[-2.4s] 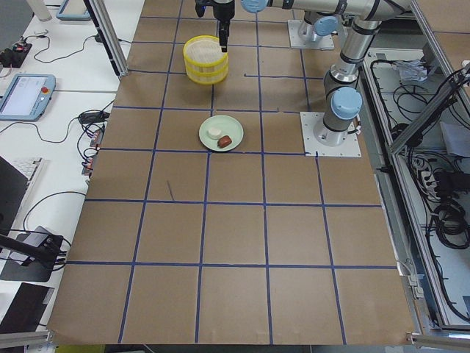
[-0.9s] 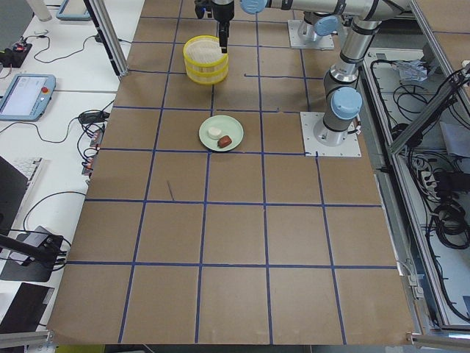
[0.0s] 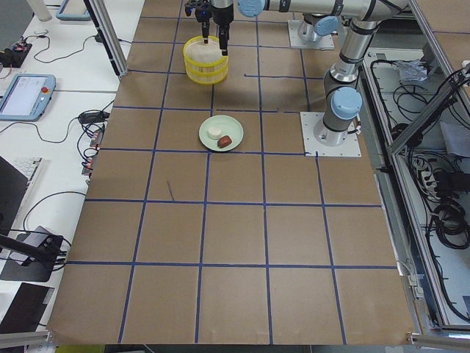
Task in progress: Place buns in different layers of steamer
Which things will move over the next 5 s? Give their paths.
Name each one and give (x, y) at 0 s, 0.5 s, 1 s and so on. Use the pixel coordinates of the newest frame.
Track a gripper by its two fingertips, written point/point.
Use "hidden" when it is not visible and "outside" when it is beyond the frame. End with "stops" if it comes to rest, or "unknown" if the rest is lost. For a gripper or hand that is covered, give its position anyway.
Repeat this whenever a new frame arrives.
yellow steamer layer: (206, 54) (206, 49) (206, 44) (210, 35) (221, 15) (228, 2) stops
white bun: (214, 132) (214, 132) (214, 132) (214, 132) (214, 132) (214, 132) (214, 132) (216, 132) (213, 109) (209, 86) (207, 69)
robot's left gripper: (225, 56)/(226, 42) (225, 56)/(226, 42) (224, 56)/(226, 42) (213, 75)/(214, 60) (204, 112)/(208, 97) (205, 127)/(211, 112) (212, 136)/(219, 121) (215, 139)/(221, 128) (214, 132)/(215, 131) (207, 101)/(207, 100) (207, 65)/(207, 64)
robot's right gripper: (207, 44)/(208, 37) (207, 43)/(207, 41) (207, 38)/(207, 38) (209, 19)/(209, 19) outside outside stops

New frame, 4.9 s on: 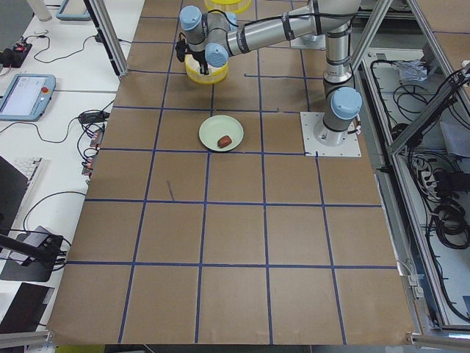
yellow steamer layer: (228, 0) (227, 0) (227, 0) (227, 0) (227, 0) (221, 7) (215, 15) (210, 23) (209, 35) (208, 38) (208, 40)
robot's left gripper: (207, 73)/(207, 72) (207, 57)/(206, 56) (206, 62)/(205, 55) (207, 63)/(205, 52) (208, 64)/(206, 51) (202, 67)/(201, 51) (203, 100)/(203, 84) (212, 132)/(213, 116) (218, 143)/(220, 127) (223, 147)/(225, 132) (224, 144)/(225, 137)
robot's right gripper: outside outside outside outside outside outside outside (213, 17)/(213, 16) (212, 24)/(212, 23) stops

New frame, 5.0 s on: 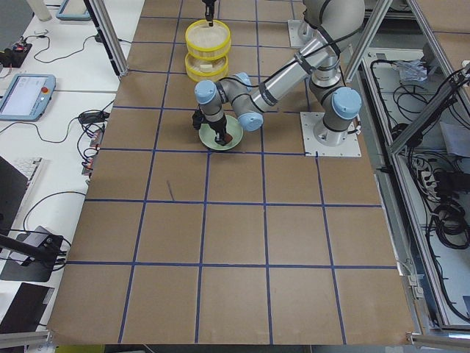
yellow steamer layer: (208, 40) (206, 43) (204, 47) (203, 50) (205, 52) stops
brown bun: (225, 139) (219, 127) (213, 116) (208, 106) (206, 103) (205, 100) (204, 98) (205, 79) (206, 51) stops
robot's left gripper: (224, 144)/(225, 137) (215, 133)/(215, 132) (208, 116)/(208, 114) (207, 107)/(207, 106) (206, 106)/(205, 105) (205, 106)/(205, 105) (204, 106)/(204, 104) (201, 88)/(201, 86) (207, 51)/(207, 49) (208, 47)/(208, 45) (208, 52)/(205, 39)
robot's right gripper: (212, 27)/(212, 26) (211, 28)/(212, 27) (210, 35)/(210, 34) (208, 39)/(208, 38) (210, 41)/(210, 40) (211, 42)/(211, 41) (209, 41)/(210, 38) (208, 8)/(211, 0) outside stops

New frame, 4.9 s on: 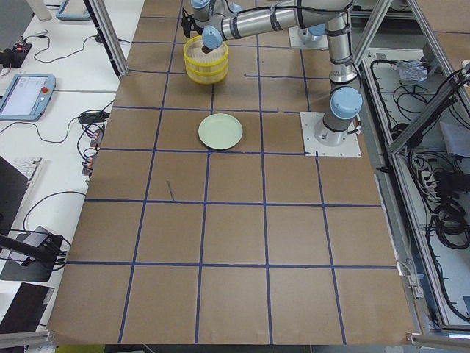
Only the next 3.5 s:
robot's left gripper: (208, 51)/(206, 42) (207, 51)/(204, 35) (207, 52)/(204, 36) (204, 56)/(200, 40) (216, 60)/(214, 44) (216, 64)/(216, 49) (216, 61)/(218, 47) (215, 58)/(218, 44)

